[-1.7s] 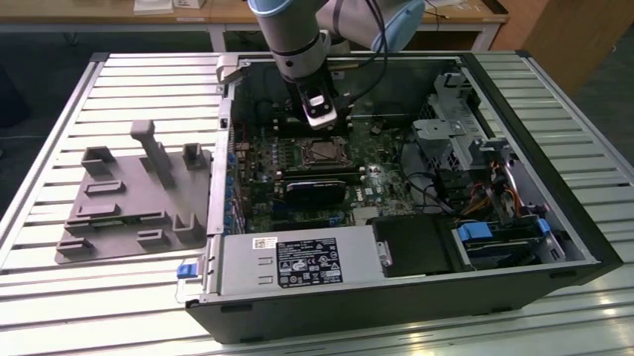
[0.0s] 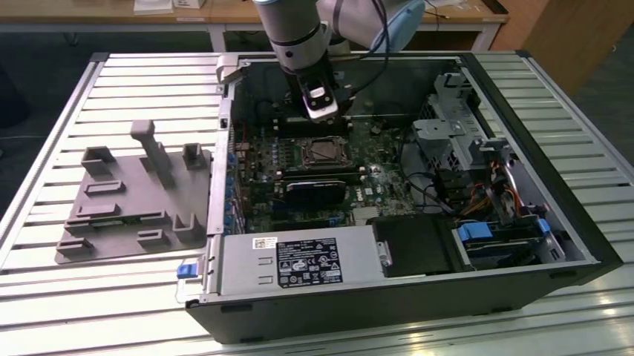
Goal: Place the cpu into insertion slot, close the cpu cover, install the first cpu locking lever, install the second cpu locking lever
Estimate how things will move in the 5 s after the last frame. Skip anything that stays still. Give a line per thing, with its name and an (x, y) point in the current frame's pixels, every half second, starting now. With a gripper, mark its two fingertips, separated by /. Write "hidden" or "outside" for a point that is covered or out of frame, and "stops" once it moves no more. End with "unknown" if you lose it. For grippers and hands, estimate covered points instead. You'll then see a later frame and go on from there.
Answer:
gripper: (328, 133)/(328, 133) (328, 130)/(328, 130) (328, 129)/(328, 129) (328, 130)/(328, 130) (325, 133)/(325, 133) (324, 138)/(324, 138) (324, 143)/(324, 143) (322, 148)/(322, 148) (320, 151)/(320, 151) (321, 151)/(321, 151) (326, 151)/(326, 151)

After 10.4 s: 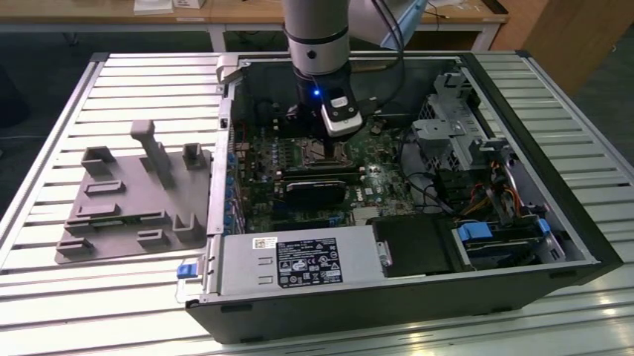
gripper: (330, 157)/(330, 157) (330, 158)/(330, 158) (330, 158)/(330, 158) (327, 160)/(327, 160) (324, 162)/(324, 162) (320, 164)/(320, 164) (318, 167)/(318, 167) stops

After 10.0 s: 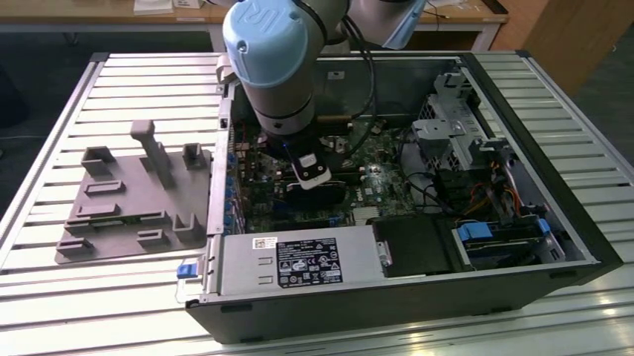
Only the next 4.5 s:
gripper: (303, 169)/(303, 169) (303, 168)/(303, 168) (303, 168)/(303, 168) (303, 166)/(303, 166) (303, 163)/(303, 163) (303, 165)/(303, 164) (308, 164)/(308, 164) (315, 164)/(315, 164) (321, 163)/(321, 163) (322, 161)/(322, 161)

